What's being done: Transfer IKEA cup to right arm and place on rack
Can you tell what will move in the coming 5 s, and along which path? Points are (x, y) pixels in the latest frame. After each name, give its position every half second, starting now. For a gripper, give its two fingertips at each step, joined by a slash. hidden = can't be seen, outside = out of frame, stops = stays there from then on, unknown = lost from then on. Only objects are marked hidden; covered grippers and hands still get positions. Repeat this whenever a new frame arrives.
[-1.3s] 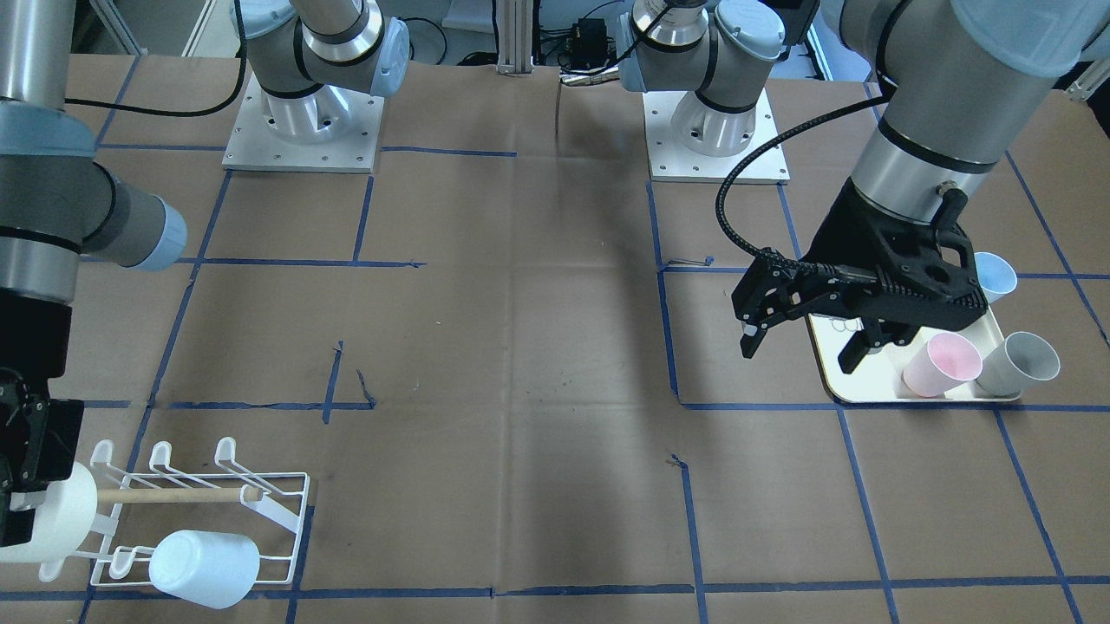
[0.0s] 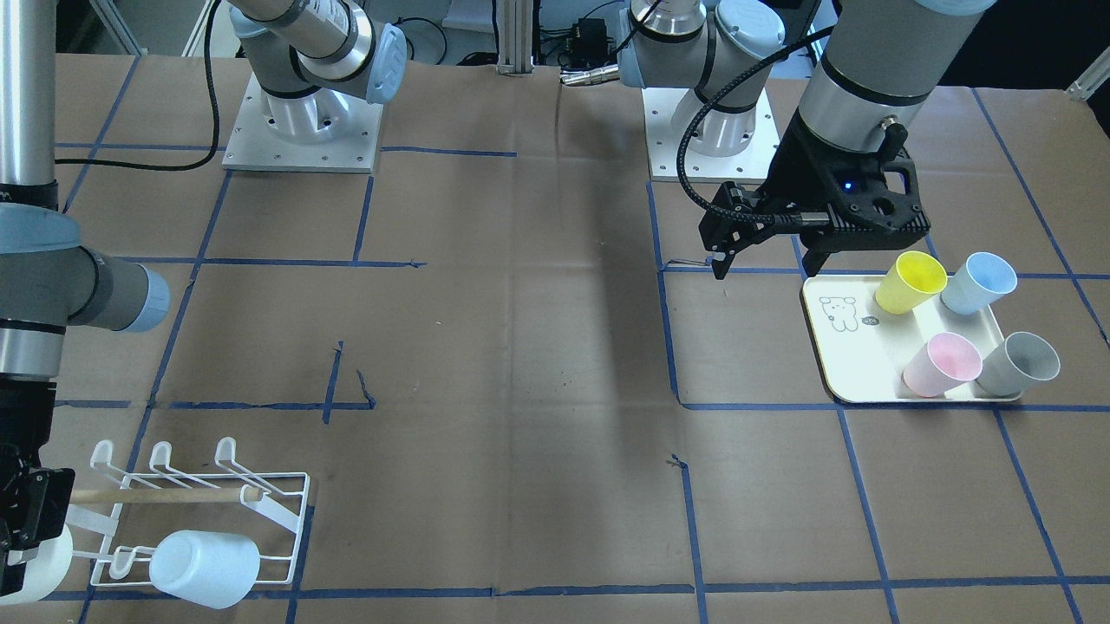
white cup: (23, 567) (60, 566) (78, 569) stops
robot's right gripper: (1, 593)/outside (30, 587)/outside (34, 578)/outside (6, 565)/outside (34, 516)/outside (167, 450)/(83, 445) (268, 361)/(189, 357) (307, 273)/(230, 269) (323, 229)/(242, 226) (330, 226)/(246, 220) (330, 224)/(245, 218)

